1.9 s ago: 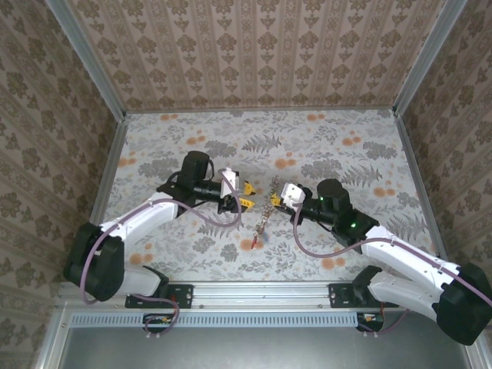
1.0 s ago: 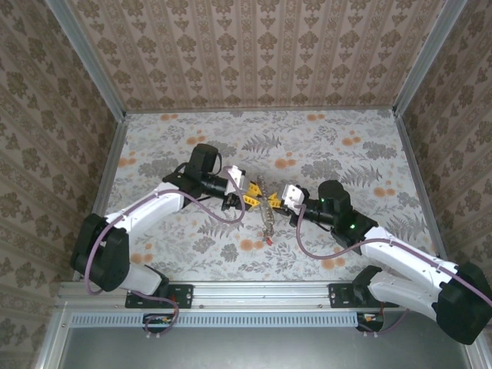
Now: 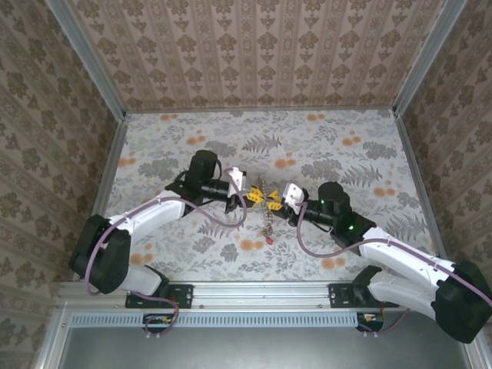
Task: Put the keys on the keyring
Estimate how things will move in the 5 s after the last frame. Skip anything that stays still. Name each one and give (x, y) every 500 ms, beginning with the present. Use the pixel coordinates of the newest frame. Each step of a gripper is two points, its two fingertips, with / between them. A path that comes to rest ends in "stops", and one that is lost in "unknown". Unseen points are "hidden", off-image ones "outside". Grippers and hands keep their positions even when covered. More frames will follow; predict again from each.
key with blue tag: (265, 234) (268, 234) (270, 233) (275, 237) stops
robot's right gripper: (267, 202)/(269, 197) (293, 184)/(308, 175) (335, 207)/(346, 213) (336, 214)/(343, 221) (331, 215)/(343, 223) (340, 218)/(343, 220) (346, 221)/(355, 226) (338, 210)/(350, 212) (336, 218)/(344, 209) (339, 222)/(343, 216) (341, 215)/(341, 214)

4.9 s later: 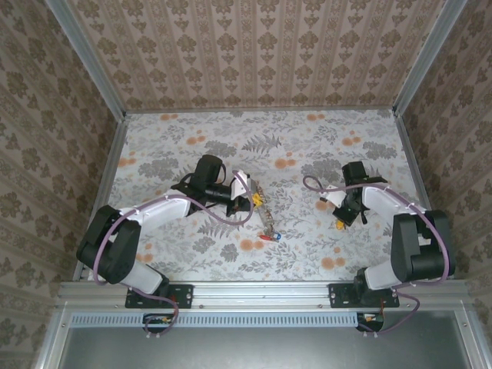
large metal keyring plate with small rings: (263, 208) (263, 205) (265, 197) (266, 199) (267, 201) (267, 200) (268, 201) (266, 201) (268, 200) (273, 201) (275, 204)
key with red tag: (266, 238) (267, 235) (269, 227) (267, 229) (265, 231) (265, 230) (264, 231) (266, 233) (272, 233) (278, 234) (281, 237)
key with blue tag: (276, 236) (274, 233) (270, 223) (272, 224) (273, 225) (275, 226) (275, 225) (275, 226) (276, 226) (276, 228) (278, 231)
key with yellow tag: (340, 224) hidden (286, 205) (281, 201) (276, 196) (274, 194) (274, 194) (277, 193) (282, 196) (285, 201) (285, 203)
robot's left gripper: (261, 203)/(261, 203) (262, 200)/(262, 200) (264, 196)/(264, 196) (265, 196)/(265, 196) (264, 196)/(264, 196) (265, 196)/(265, 196) (266, 198)/(266, 198) (264, 198)/(264, 198) (267, 195)/(267, 195) (272, 197)/(272, 197) (276, 202)/(276, 202)
robot's right gripper: (341, 216)/(341, 215) (317, 199)/(318, 199) (278, 205)/(278, 204) (271, 200)/(271, 200) (269, 197)/(270, 196) (269, 197)/(269, 196) (270, 197)/(270, 197) (274, 194)/(274, 194) (274, 198)/(278, 192) (286, 199)/(287, 195) (284, 202)/(285, 196)

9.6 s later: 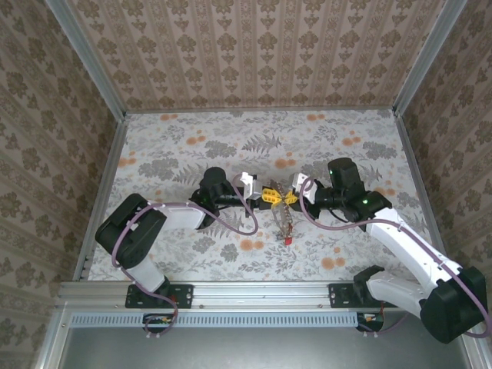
key with red tag: (288, 240) (282, 240) (276, 239) (279, 241) (285, 242) (290, 242) (286, 241) (284, 237) (285, 236) (284, 236) (275, 238)
key with blue tag: (280, 237) (275, 235) (271, 234) (271, 232) (272, 232) (275, 233) (274, 233) (273, 232) (274, 232) (274, 233) (268, 235)

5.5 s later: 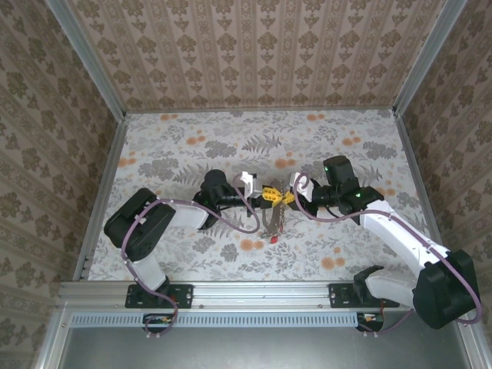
key with red tag: (274, 239) (288, 238) (289, 238) (288, 239) (283, 244) (288, 242) (280, 239) (281, 238) (281, 238) (282, 238) (285, 238)
key with blue tag: (268, 234) (277, 234) (277, 237) (277, 238) (274, 239) (277, 238) (272, 235) (272, 233) stops
robot's left gripper: (282, 198)/(282, 198) (278, 199)/(278, 204) (278, 199)/(278, 206) (281, 202)/(280, 208) (282, 204)/(282, 205) (281, 206)/(281, 206) (281, 202)/(281, 202) stops
robot's right gripper: (283, 201)/(283, 200) (285, 203)/(285, 202) (286, 203)/(286, 203) (286, 204)/(286, 203) (285, 204)/(285, 204) (288, 202)/(289, 198) (285, 205)/(286, 200) (286, 202)/(286, 201) (291, 204)/(293, 200) (287, 203)/(289, 196) (284, 202)/(286, 197)

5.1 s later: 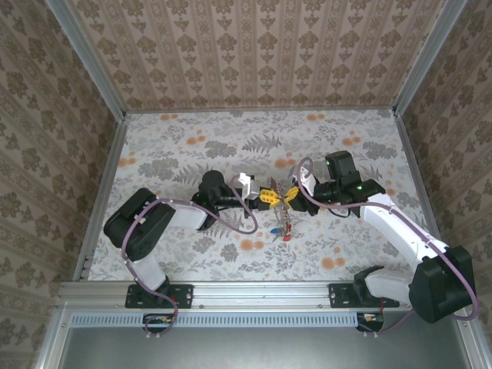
key with red tag: (286, 238) (270, 238) (275, 239) (284, 238) (285, 241) (278, 242) (269, 237) (280, 235) (271, 232) (272, 237) (285, 237)
key with blue tag: (275, 231) (268, 228) (269, 227) (276, 227) (277, 231) (276, 232) (274, 225) (275, 228) (270, 226) (265, 230) (272, 234)
robot's left gripper: (279, 201)/(279, 201) (279, 200)/(279, 200) (280, 201)/(280, 201) (281, 202)/(281, 202) (282, 204)/(282, 204) (283, 200)/(283, 205) (284, 201)/(284, 202) (283, 201)/(283, 201) (285, 196)/(285, 196) stops
robot's right gripper: (284, 201)/(285, 198) (285, 202)/(286, 201) (284, 205)/(285, 201) (289, 204)/(290, 198) (286, 205)/(287, 198) (287, 204)/(287, 203) (286, 202)/(286, 201) (294, 198)/(295, 193) (290, 202)/(292, 197) (289, 197)/(289, 196) (289, 198)/(290, 195)

